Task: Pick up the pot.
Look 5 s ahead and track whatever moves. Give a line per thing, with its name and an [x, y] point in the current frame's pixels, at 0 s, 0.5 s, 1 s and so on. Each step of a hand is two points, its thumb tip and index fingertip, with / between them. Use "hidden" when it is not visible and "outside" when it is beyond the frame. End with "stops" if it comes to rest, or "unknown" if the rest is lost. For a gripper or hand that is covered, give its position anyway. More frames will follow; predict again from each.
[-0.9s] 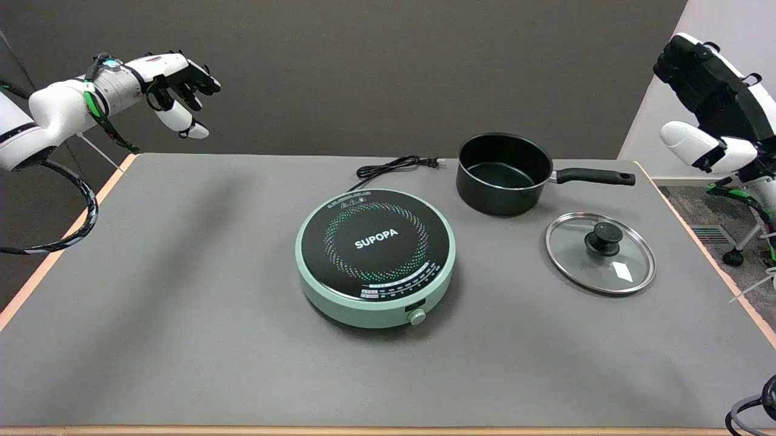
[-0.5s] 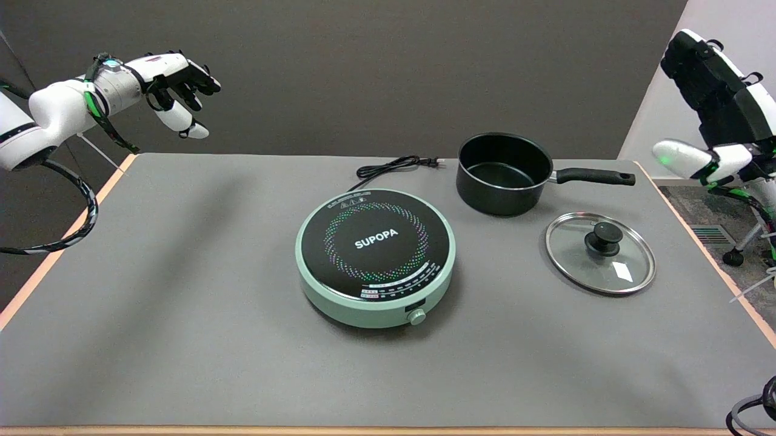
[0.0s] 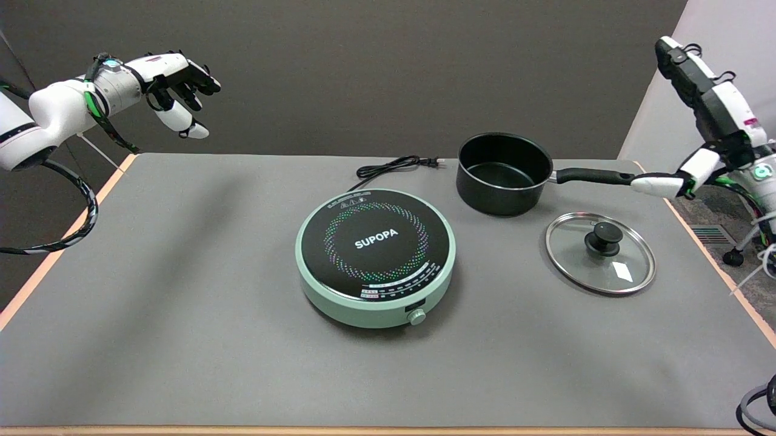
right robot hand: [634, 184]/[661, 42] [609, 182]/[632, 62] [581, 194]/[607, 94] [576, 211]/[615, 124] [561, 208]/[599, 130] [561, 212]/[597, 139] [561, 216]/[595, 149] [557, 219]/[589, 156] [551, 220]/[581, 159] [549, 219]/[576, 159] [549, 215]/[571, 163]

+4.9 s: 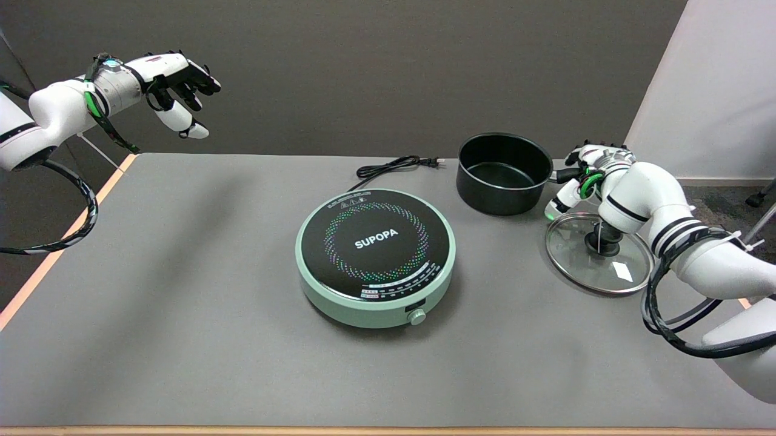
dark saucepan with black handle: [514, 174] [514, 174] [514, 176] [514, 172] [514, 169] [514, 167] [512, 162] [509, 157] [509, 147] [514, 121] [518, 93]
right robot hand: [548, 216]/[569, 161] [550, 214]/[578, 168] [555, 213]/[583, 176] [557, 212]/[583, 176] [560, 209]/[582, 176] [563, 199]/[581, 176] [562, 193]/[580, 173] [560, 187]/[580, 169] [562, 178]/[582, 161] [567, 157]/[584, 143] [570, 135]/[584, 119]

